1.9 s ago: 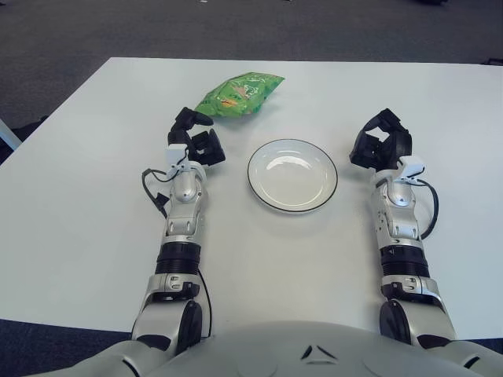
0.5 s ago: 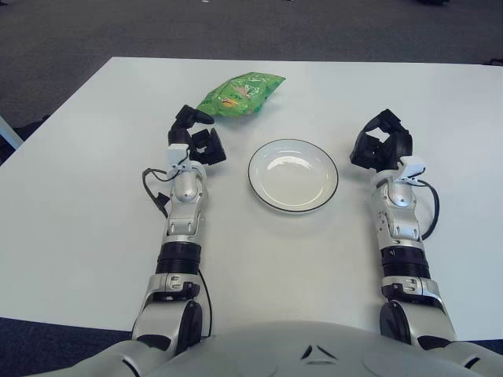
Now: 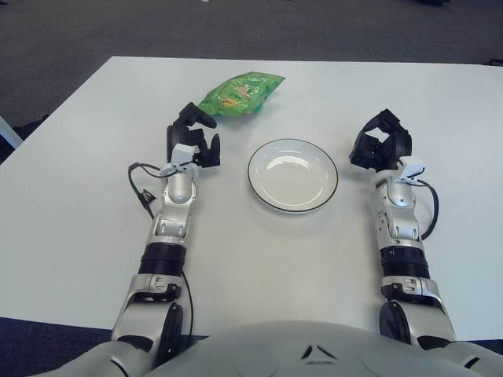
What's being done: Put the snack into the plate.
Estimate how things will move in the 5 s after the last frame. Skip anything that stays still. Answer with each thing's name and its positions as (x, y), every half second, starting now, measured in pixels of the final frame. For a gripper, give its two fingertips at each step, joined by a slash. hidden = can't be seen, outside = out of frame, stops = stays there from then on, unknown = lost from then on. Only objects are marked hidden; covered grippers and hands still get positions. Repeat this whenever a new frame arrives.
left gripper: (217, 135)/(215, 126) (217, 132)/(214, 120) (217, 126)/(212, 112) (218, 120)/(212, 102) (226, 123)/(219, 87) (230, 128)/(226, 72) (231, 131)/(229, 74) (232, 134)/(232, 76) (235, 135)/(237, 82) (238, 133)/(241, 87) (238, 134)/(241, 92)

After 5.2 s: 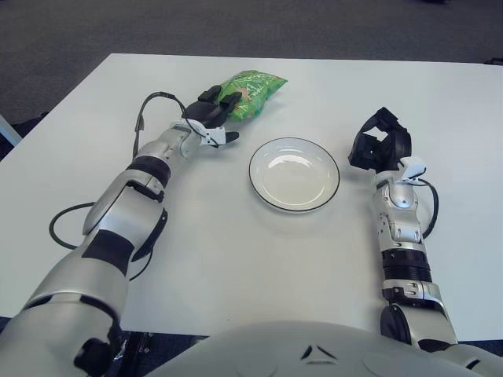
green snack bag: (244, 97) (244, 98) (239, 108) (219, 119) (209, 129) (206, 139) stops
left gripper: (238, 135)/(240, 94) (231, 141)/(240, 101) (219, 165)/(240, 131) (189, 180)/(214, 147) (175, 194)/(203, 159) (165, 202)/(197, 163) (170, 191)/(204, 143) (167, 177)/(205, 120) (172, 163)/(210, 101) (197, 148)/(224, 93) (202, 140)/(222, 91)

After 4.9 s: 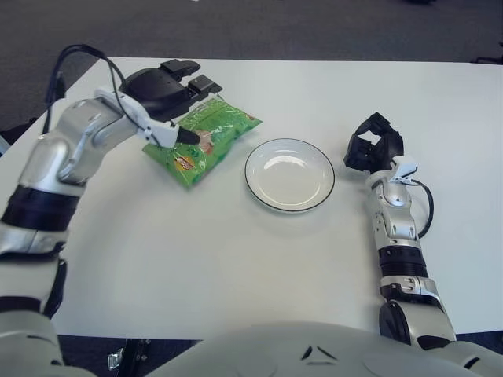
green snack bag: (204, 140) (204, 140) (206, 140) (208, 139) (213, 142) (217, 144) (218, 144) (218, 142) (219, 141) stops
left gripper: (200, 139)/(221, 89) (211, 145)/(228, 101) (212, 146)/(223, 106) (217, 144)/(227, 110) (225, 150)/(236, 117) (232, 153)/(243, 119) (234, 153)/(244, 120) (234, 152)/(243, 120) (234, 151)/(243, 120) (231, 146)/(241, 119) (229, 142)/(239, 119)

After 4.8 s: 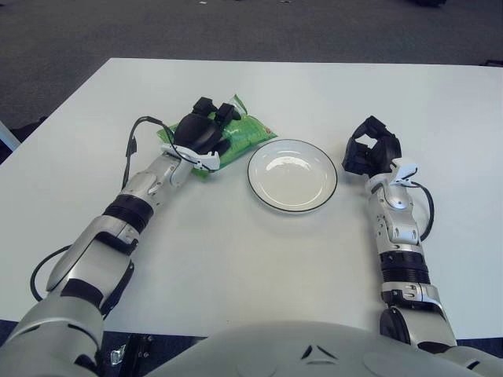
green snack bag: (217, 138) (215, 138) (204, 142) (198, 140) (198, 130) (199, 127) (208, 129) (218, 129) (227, 128) (236, 127) (244, 124)
left gripper: (229, 143)/(240, 119) (228, 141)/(239, 119) (217, 144)/(231, 126) (217, 141)/(229, 131) (220, 134)/(232, 129) (221, 130)/(233, 127) (224, 128)/(236, 125) (228, 124)/(240, 118) (231, 119)/(244, 111) (235, 113)/(248, 104) (243, 108)/(255, 99)

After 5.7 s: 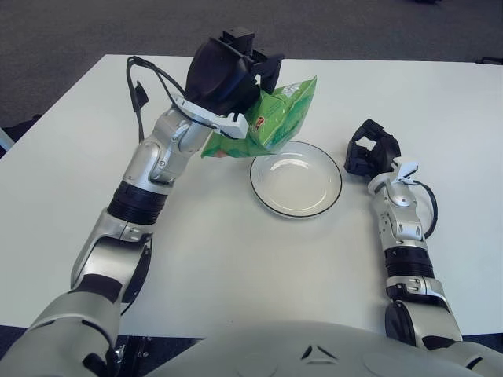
green snack bag: (256, 119) (260, 120) (272, 122) (278, 130) (279, 134) (279, 144) (281, 151) (283, 153) stops
left gripper: (255, 101)/(267, 93) (264, 102)/(276, 94) (274, 104)/(286, 97) (283, 115)/(295, 106) (288, 126)/(300, 118) (294, 140)/(307, 135) (301, 152)/(315, 148) (308, 158)/(323, 154) (310, 169)/(332, 161) (310, 182)/(340, 168) (313, 193)/(351, 169)

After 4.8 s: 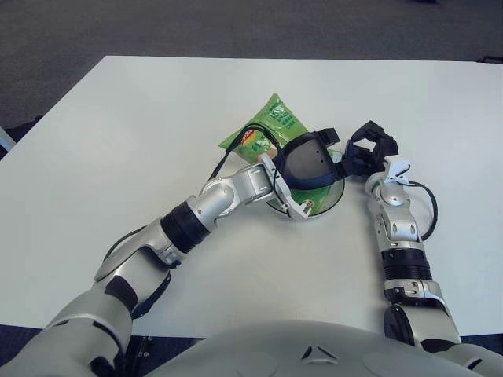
left gripper: (310, 191)/(344, 172) (316, 196)/(360, 163) (305, 203)/(360, 159) (306, 194)/(370, 139) (303, 183)/(370, 118) (277, 169)/(332, 100) (244, 160)/(276, 90) (220, 150)/(228, 86) (205, 139)/(202, 98) (192, 132)/(195, 115) (189, 130)/(196, 123)

